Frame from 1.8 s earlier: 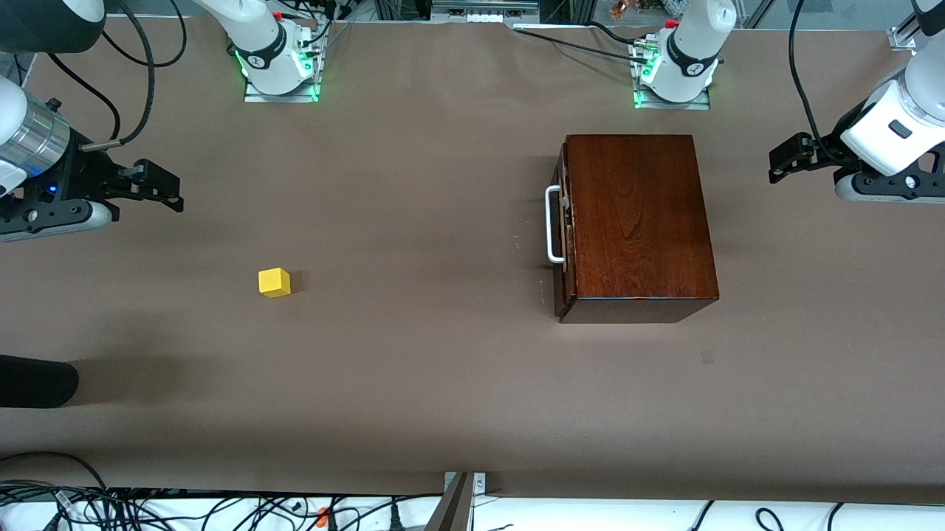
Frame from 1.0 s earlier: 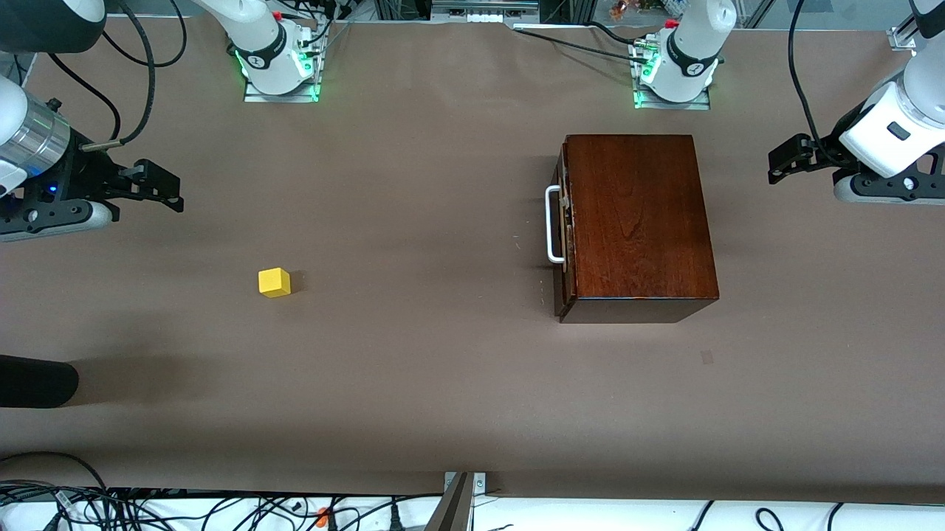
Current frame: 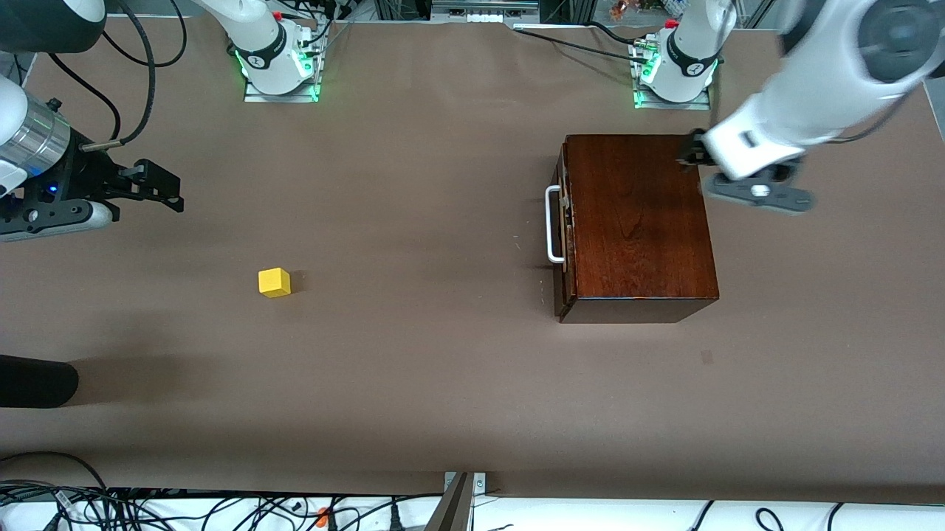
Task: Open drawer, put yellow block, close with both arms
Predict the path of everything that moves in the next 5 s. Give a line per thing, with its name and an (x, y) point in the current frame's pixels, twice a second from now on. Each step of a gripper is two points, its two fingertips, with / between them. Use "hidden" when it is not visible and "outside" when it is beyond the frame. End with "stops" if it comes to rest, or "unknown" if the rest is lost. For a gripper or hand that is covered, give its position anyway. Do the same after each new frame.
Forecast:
wooden drawer with white handle: (626, 226) (626, 226) (626, 226) (626, 226) (626, 226) (625, 226) (623, 226) (617, 226) (606, 226) (594, 226) (589, 226)
robot's left gripper: (684, 166)/(740, 179) (573, 176)/(625, 185) (513, 187)/(559, 193) (505, 190)/(548, 194) (515, 203)/(556, 204) (512, 203)/(552, 204) (511, 210)/(550, 210) (498, 212)/(538, 211) (479, 210)/(519, 211) stops
robot's right gripper: (120, 215)/(179, 207) (120, 215)/(179, 207) (121, 215)/(179, 207) (121, 215)/(180, 207) (123, 215)/(182, 206) (123, 215)/(181, 207) (122, 215)/(180, 207) (122, 215)/(180, 207) (149, 236)/(203, 229) (178, 263)/(226, 257) (220, 282)/(263, 276)

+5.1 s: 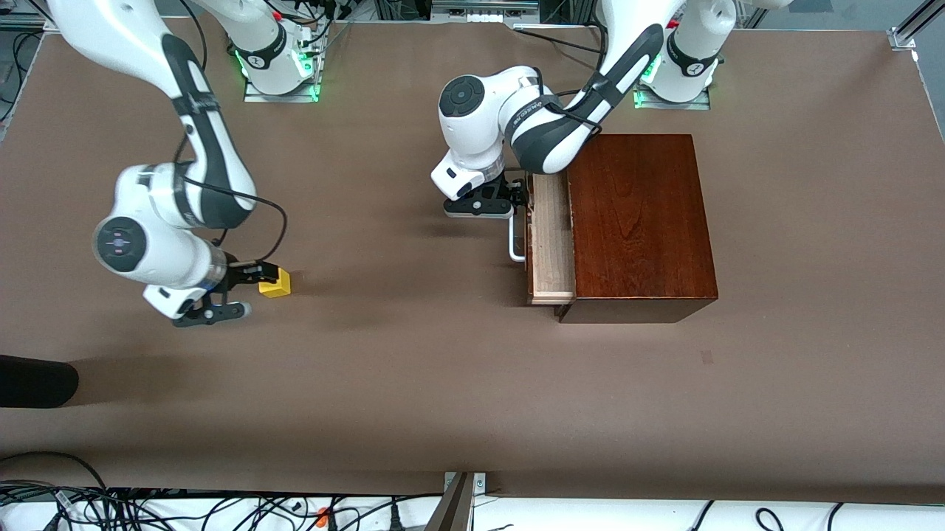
yellow block: (275, 282) (275, 282) (275, 282) (271, 283) (279, 285) (304, 266) (359, 243) (452, 217) (535, 194) (539, 200) (543, 201)
robot's left gripper: (473, 208)/(513, 209) (472, 206)/(511, 207) (462, 196)/(502, 196) (478, 192)/(524, 190) (571, 192)/(628, 190) (673, 195)/(736, 200) (760, 185)/(822, 196) (771, 190)/(833, 199) stops
robot's right gripper: (229, 285)/(271, 279) (242, 286)/(281, 280) (249, 283)/(281, 279) (255, 283)/(277, 280) (263, 285)/(286, 280) (258, 267)/(285, 257) (351, 238)/(376, 221) (470, 203)/(486, 181) (528, 203)/(536, 181) (539, 210)/(542, 188) (547, 206)/(549, 184)

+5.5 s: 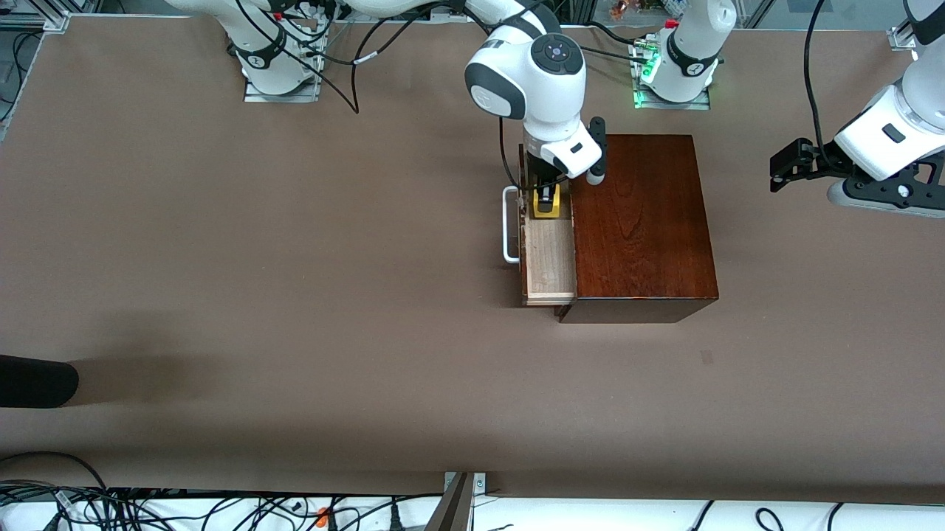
yellow block: (546, 202) (544, 204) (543, 205) (543, 205) (543, 205) (543, 205) (543, 205) (543, 205) (543, 205) (545, 205) (571, 205)
wooden drawer with white handle: (583, 226) (583, 226) (583, 226) (583, 226) (583, 226) (583, 226) (583, 226) (583, 226) (583, 226) (585, 226) (612, 226)
robot's left gripper: (775, 186)/(837, 195) (774, 186)/(836, 194) (774, 186)/(836, 194) (756, 183)/(817, 194) (677, 151)/(729, 180) (575, 141)/(600, 186) (508, 173)/(508, 217) (494, 190)/(487, 230) (492, 199)/(484, 238) (497, 200)/(490, 238) (526, 201)/(521, 241)
robot's right gripper: (544, 210)/(546, 188) (541, 215)/(542, 192) (536, 207)/(542, 170) (443, 209)/(470, 166) (277, 226)/(330, 186) (129, 204)/(195, 173) (103, 212)/(159, 193) (105, 192)/(163, 183) (110, 189)/(169, 184) (89, 190)/(151, 187) (105, 193)/(162, 190)

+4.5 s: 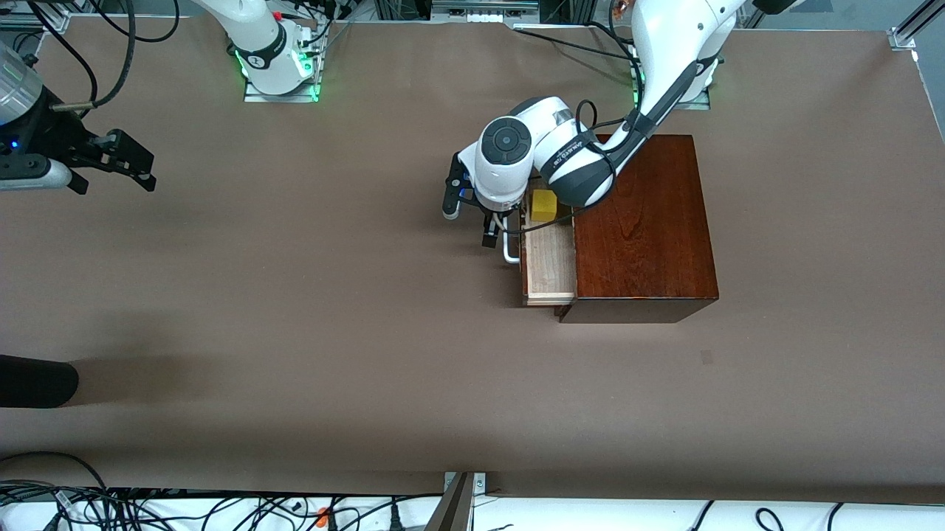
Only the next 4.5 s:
yellow block: (543, 205) (569, 205) hidden hidden hidden hidden hidden hidden hidden hidden
wooden drawer with white handle: (583, 226) (611, 226) (626, 226) stops
robot's left gripper: (497, 201)/(490, 239) (524, 201)/(520, 240) (540, 205)/(538, 245) (544, 205)/(543, 245) (542, 204)/(540, 244) (547, 169)/(560, 213) (641, 167)/(674, 211) (718, 172)/(768, 208) (764, 197)/(824, 203) (774, 196)/(834, 199)
robot's right gripper: (89, 189)/(151, 187) (105, 193)/(162, 190) stops

